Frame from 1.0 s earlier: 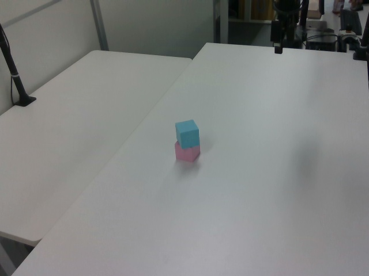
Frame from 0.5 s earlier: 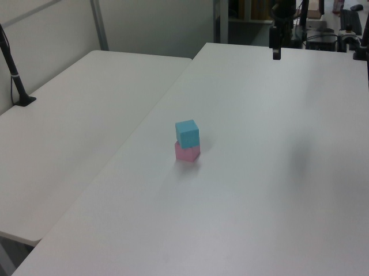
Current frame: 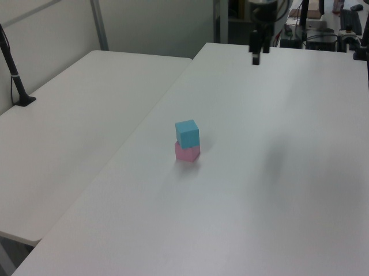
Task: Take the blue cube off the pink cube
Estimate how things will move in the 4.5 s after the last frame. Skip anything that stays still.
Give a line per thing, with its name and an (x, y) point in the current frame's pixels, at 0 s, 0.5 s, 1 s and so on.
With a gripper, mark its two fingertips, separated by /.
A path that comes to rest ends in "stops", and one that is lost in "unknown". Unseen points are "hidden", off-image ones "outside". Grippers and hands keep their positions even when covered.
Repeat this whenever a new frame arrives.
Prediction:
blue cube: (187, 134) (187, 134) (187, 134) (187, 134) (202, 132) (239, 127) (252, 145) (252, 157) (252, 161) (253, 162)
gripper: (265, 54)/(256, 65) (211, 81)/(202, 93) (192, 108)/(189, 126) (190, 121)/(187, 139) (190, 117)/(188, 128) (238, 104)/(235, 114) (260, 139)/(256, 150) (256, 151)/(252, 161) (259, 146)/(251, 163) (259, 119)/(250, 136)

